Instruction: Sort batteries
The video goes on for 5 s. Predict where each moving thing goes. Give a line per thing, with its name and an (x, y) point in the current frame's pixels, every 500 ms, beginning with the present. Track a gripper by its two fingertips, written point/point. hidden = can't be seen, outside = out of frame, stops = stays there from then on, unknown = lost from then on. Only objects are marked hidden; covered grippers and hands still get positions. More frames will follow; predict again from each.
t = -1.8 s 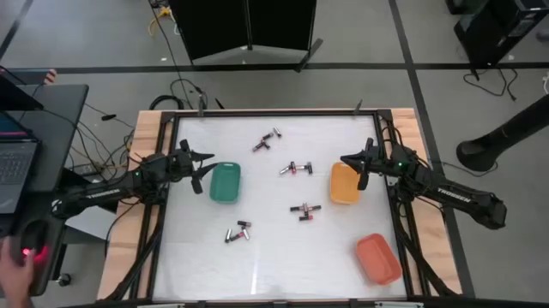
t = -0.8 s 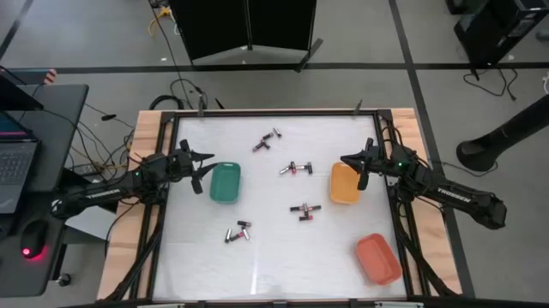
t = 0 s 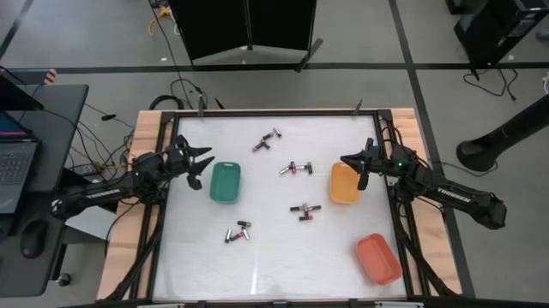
robot's left gripper: (212, 149)/(215, 158) (214, 155)/(214, 156) (218, 162)/(218, 162) (233, 170)/(233, 170) (236, 197)/(235, 197) (231, 218)/(231, 218) (239, 222)/(239, 223) stops

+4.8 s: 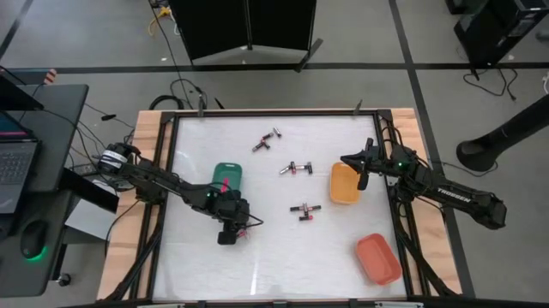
silver battery: (246, 234) (250, 234) (265, 231) (282, 228) (295, 226) stops
robot's left gripper: (242, 221)/(241, 226) (248, 224)/(248, 226) (239, 190)/(239, 193) (226, 189)/(227, 191) (226, 178)/(230, 185) (244, 181)/(244, 182) (241, 188)/(241, 188) (232, 180)/(232, 180) (232, 178)/(232, 178) (231, 173)/(231, 173) (230, 171)/(230, 172)
robot's right gripper: (340, 159)/(340, 158) (340, 159)/(340, 158) (340, 159)/(340, 158) (340, 158)/(341, 157) (340, 158)/(341, 157) (340, 157)/(341, 156) (342, 153)/(342, 152) (346, 147)/(346, 147) (329, 148)/(329, 147) (304, 173)/(304, 173) (300, 201)/(302, 199)

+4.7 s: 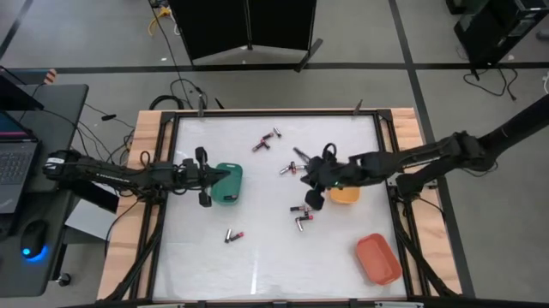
black battery with copper end: hidden (310, 169) hidden hidden hidden hidden (317, 168) (325, 167) hidden hidden hidden
robot's right gripper: (301, 182)/(301, 181) (300, 206)/(302, 203) (301, 175)/(303, 169) (301, 172)/(302, 162) (301, 171)/(301, 163) (302, 172)/(302, 166) (304, 171)/(304, 169) (303, 177)/(303, 174) (333, 179)/(333, 176) (341, 182)/(342, 180) (342, 183)/(344, 180)

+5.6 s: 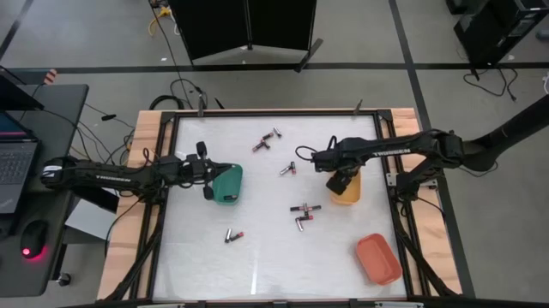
robot's right gripper: (345, 178)/(350, 171) (311, 190)/(315, 181) (310, 224)/(312, 215) (311, 223)/(312, 214) (310, 224)/(312, 215) (312, 221)/(312, 219) (319, 227)/(320, 224) (350, 248)/(350, 244) (371, 264)/(373, 261) (372, 266)/(375, 264) (374, 262)/(377, 259)

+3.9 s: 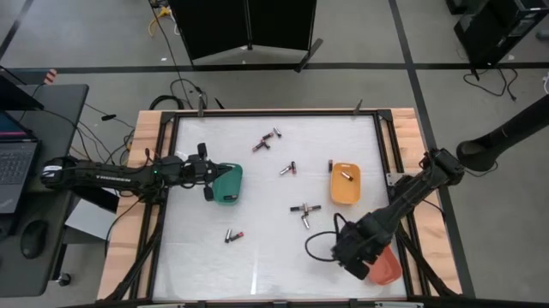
robot's right gripper: (373, 260)/(375, 257) (372, 267)/(374, 265) (374, 261)/(376, 259) (380, 267)/(387, 260) (358, 222)/(365, 217) (332, 164)/(339, 160) (328, 161)/(337, 157) (325, 160)/(333, 157) (327, 165)/(335, 162) (327, 166)/(334, 164) (329, 165)/(331, 164)

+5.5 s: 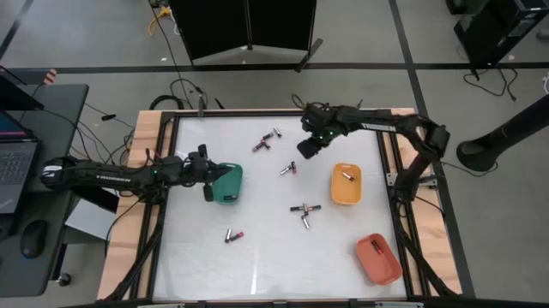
black battery with copper end: hidden (263, 157) (252, 167) (252, 168) (252, 169) (252, 169) (251, 179) hidden hidden hidden hidden
robot's left gripper: (232, 169)/(232, 169) (235, 169)/(235, 170) (247, 164)/(247, 173) (256, 165)/(256, 176) (258, 169)/(258, 173) (258, 172)/(258, 175) (254, 180)/(254, 183) (230, 191)/(230, 194) (228, 184)/(228, 187) (230, 183)/(231, 188) (236, 177)/(236, 177)
robot's right gripper: (310, 149)/(312, 148) (261, 154)/(262, 151) (251, 167)/(252, 164) (251, 169)/(251, 166) (250, 170)/(250, 166) (251, 170)/(251, 164) (268, 159)/(270, 151) (290, 162)/(290, 161) (293, 157)/(293, 156) (293, 155)/(294, 154) (289, 146)/(290, 145)

